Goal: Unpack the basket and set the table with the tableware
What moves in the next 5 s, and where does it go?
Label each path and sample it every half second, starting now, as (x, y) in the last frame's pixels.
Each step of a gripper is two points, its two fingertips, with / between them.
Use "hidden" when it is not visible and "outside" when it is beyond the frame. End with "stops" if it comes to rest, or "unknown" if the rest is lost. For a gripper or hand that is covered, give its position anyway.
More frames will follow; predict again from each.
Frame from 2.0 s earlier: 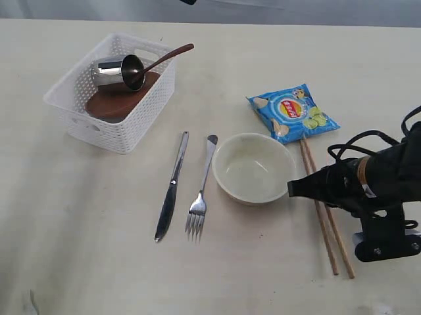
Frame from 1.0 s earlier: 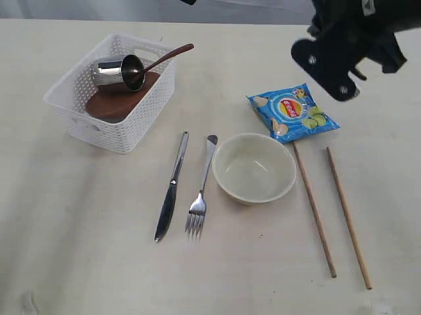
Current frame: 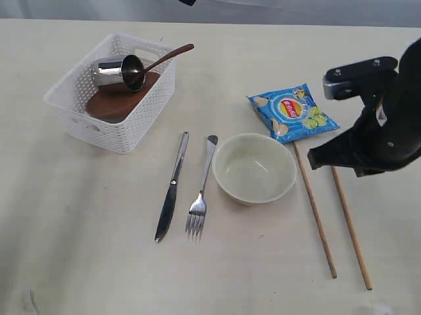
wooden chopstick: (314, 209) (314, 209) (314, 209) (314, 209) (314, 209) (312, 207) (312, 207) (312, 207) (320, 211) (325, 214) (325, 214)
white bowl: (254, 169) (254, 169) (254, 169) (252, 169) (251, 169) (250, 169) (246, 169) stops
robot's right gripper: (357, 163)/(357, 163) (346, 182)/(346, 182) (338, 177)/(338, 177) (297, 167)/(297, 167) (302, 172)/(302, 172) (316, 175)/(316, 175) (298, 180)/(298, 180) (308, 192)/(308, 192) (315, 195)/(315, 195) (352, 188)/(352, 188) (370, 183)/(370, 183)

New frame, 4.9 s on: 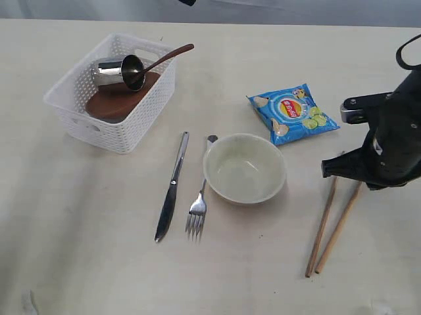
wooden chopstick: (325, 214) (325, 214) (322, 213) (298, 205) (284, 200) stops
steel cup: (118, 73) (118, 73) (118, 73) (118, 73) (118, 73) (118, 73) (118, 73) (118, 73) (118, 73) (117, 75) (109, 83)
robot's left gripper: outside outside outside outside outside outside (161, 5)/(161, 5) (116, 23)/(133, 33) (173, 27)/(188, 50) (180, 40)/(193, 62) (186, 48)/(188, 53)
robot's right gripper: (376, 184)/(376, 184) (364, 184)/(364, 184) (351, 177)/(351, 177) (341, 170)/(341, 170) (334, 153)/(334, 153) (298, 192)/(298, 192) (259, 206)/(259, 206) (326, 110)/(326, 110) (328, 106)/(328, 106) stops

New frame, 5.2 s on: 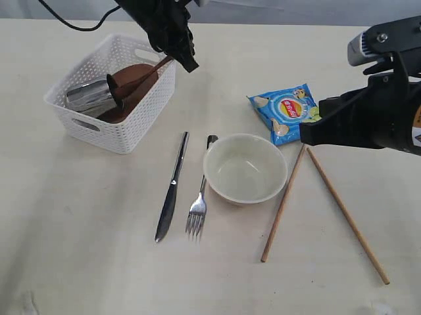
dark wooden spoon: (151, 72) (136, 27) (168, 41) (198, 39) (218, 40) (224, 45) (228, 46) (246, 48) (294, 55) (362, 74) (412, 96)
robot's left gripper: (186, 49)/(188, 53) outside outside outside outside outside outside outside outside outside outside
robot's right gripper: (328, 106)/(328, 106) (326, 104)/(326, 104) (341, 40)/(341, 40) (278, 49)/(303, 50) (235, 6)/(261, 14) outside/(246, 3) outside (235, 7)/(241, 8) (276, 13)/(284, 11) (310, 37)/(318, 34) (393, 78)/(404, 74)

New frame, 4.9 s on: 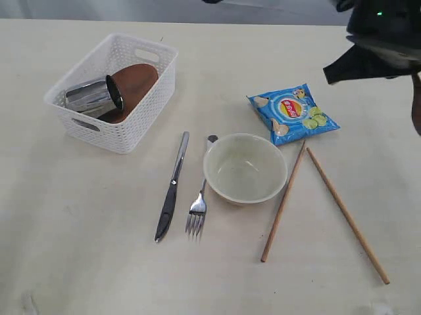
dark wooden spoon: (416, 89) (398, 126) (380, 163) (370, 192) (372, 210) (369, 211) (372, 210) (380, 210) (389, 210) (397, 211) (390, 209)
robot's left gripper: outside (238, 3)/(260, 19) (241, 11)/(262, 27) (240, 16)/(259, 34) (240, 16)/(259, 34) (240, 16)/(259, 34) (240, 17)/(259, 34) (240, 18)/(259, 36) (241, 19)/(259, 36) (240, 20)/(258, 38) (239, 22)/(257, 40)
robot's right gripper: (402, 55)/(413, 51) (370, 143)/(380, 139) (356, 174)/(365, 170) (360, 170)/(368, 166) (360, 193)/(367, 190) (347, 194)/(364, 187) (347, 193)/(365, 186) (357, 202)/(376, 195) (366, 190)/(366, 190) (370, 198)/(394, 193) (381, 204)/(403, 202)

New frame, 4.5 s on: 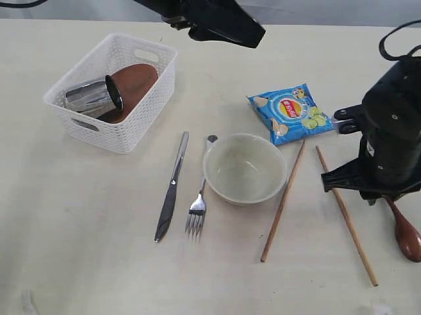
wooden chopstick: (284, 200) (284, 200) (284, 200) (284, 200) (284, 200) (284, 200) (284, 200) (284, 200) (270, 212) stops
wooden chopstick: (346, 216) (346, 216) (346, 216) (346, 216) (346, 216) (346, 216) (346, 216) (346, 216) (334, 220) stops
dark wooden spoon: (397, 211) (390, 209) (383, 206) (372, 179) (361, 160) (356, 175) (351, 190) (351, 199) (326, 207) stops
robot's left gripper: (240, 20)/(258, 38) (239, 22)/(257, 40) (239, 22)/(256, 41) (239, 22)/(256, 41) (236, 25)/(253, 45) (236, 25)/(253, 45) (234, 26)/(251, 47) (232, 24)/(250, 45) (232, 24)/(250, 45) (232, 24)/(250, 45) (227, 30)/(243, 53)
robot's right gripper: (370, 198)/(394, 193) (381, 204)/(403, 202) (381, 196)/(386, 196) (337, 184)/(340, 184) (363, 160)/(364, 162) (352, 172)/(354, 173) (347, 182)/(350, 184) (346, 191)/(349, 192) (325, 197)/(325, 197) (318, 181)/(318, 181) (335, 151)/(335, 151)

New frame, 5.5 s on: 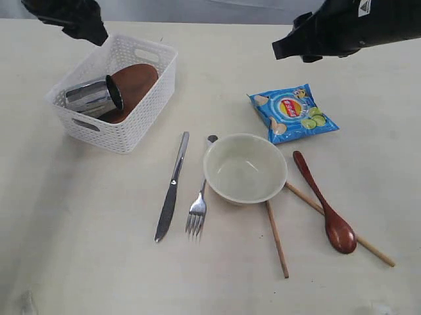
steel cup: (94, 98) (94, 98) (94, 98) (95, 103) (103, 102) (114, 89) (141, 60) (176, 79) (204, 95) stops
brown wooden plate: (124, 94) (124, 94) (124, 94) (124, 91) (131, 82) (134, 81) (132, 87) (132, 87) (131, 86) (127, 85) (126, 85)
robot's left gripper: (77, 19)/(106, 40) (91, 55)/(118, 63) (69, 58)/(106, 68) (79, 81)/(110, 88) (90, 85)/(92, 86) (89, 68)/(90, 69) (121, 23)/(123, 23) (179, 44)/(181, 44) (188, 73)/(189, 74) (168, 69)/(201, 84) (125, 22)/(157, 53)
robot's right gripper: (290, 46)/(320, 35) (288, 30)/(318, 17) (287, 26)/(317, 13) (287, 26)/(317, 13) (287, 26)/(317, 13) (286, 26)/(317, 13) (286, 25)/(316, 12) (322, 21)/(354, 11) stops

